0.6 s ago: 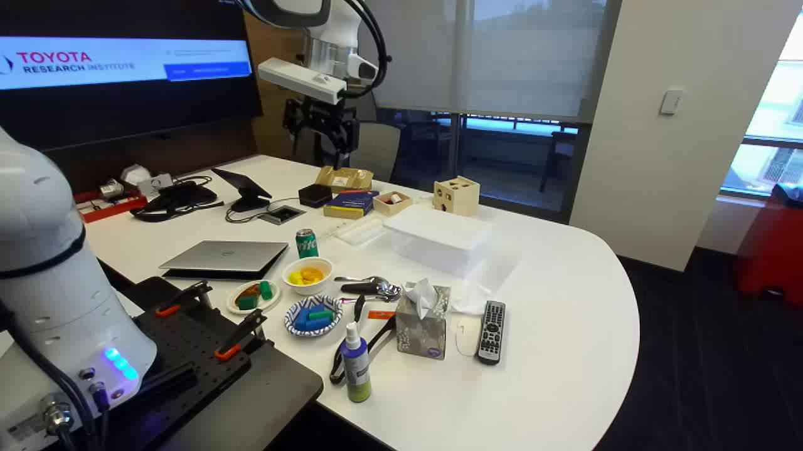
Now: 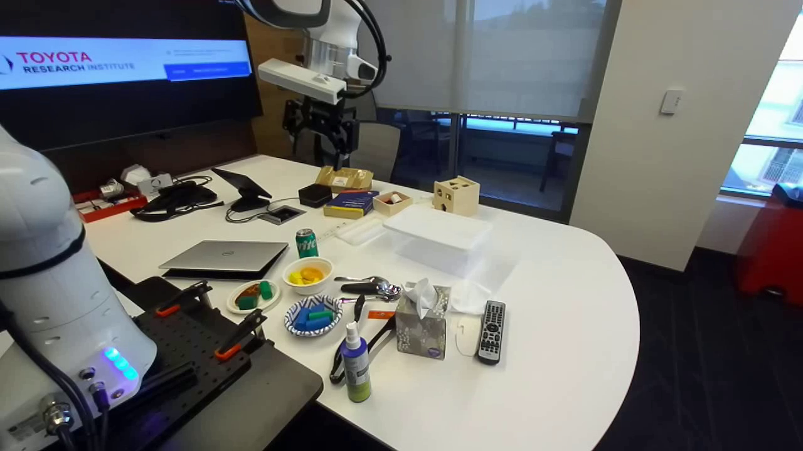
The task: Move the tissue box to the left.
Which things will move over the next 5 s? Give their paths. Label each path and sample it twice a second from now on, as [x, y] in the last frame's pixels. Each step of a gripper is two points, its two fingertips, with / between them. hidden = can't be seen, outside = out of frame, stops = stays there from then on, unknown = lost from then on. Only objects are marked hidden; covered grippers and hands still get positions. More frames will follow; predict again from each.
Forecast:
gray patterned tissue box: [423, 322] [423, 322] [423, 322] [423, 322] [423, 322] [423, 323] [431, 319] [436, 293] [419, 256] [389, 241] [372, 236]
gripper: [338, 170]/[301, 156] [365, 209]/[326, 198] [402, 257]/[360, 250] [407, 282]/[369, 274] [425, 294]/[389, 286] [425, 308]/[395, 300] [420, 310]/[409, 307] [421, 282]/[418, 282] [400, 243]/[397, 243] [367, 231]/[365, 231] [349, 229]/[346, 229]

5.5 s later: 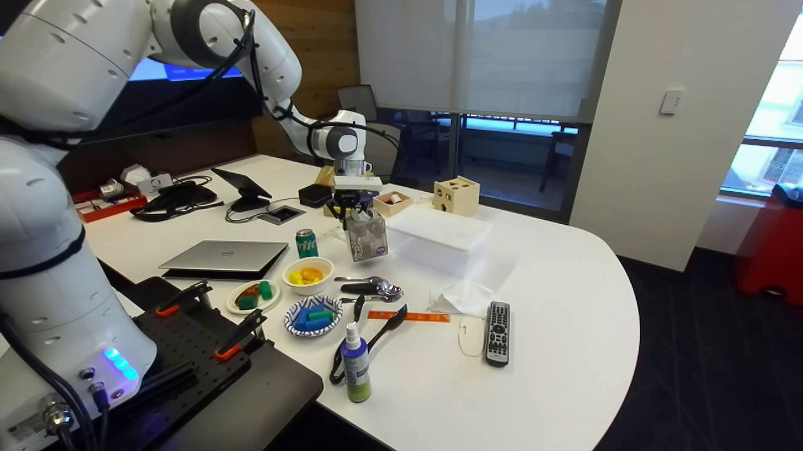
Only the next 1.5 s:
gray patterned tissue box: [366, 236] [359, 244] stops
gripper: [348, 229]/[345, 229] [350, 232]/[341, 232] [361, 219]/[338, 220] [371, 193]/[343, 194]

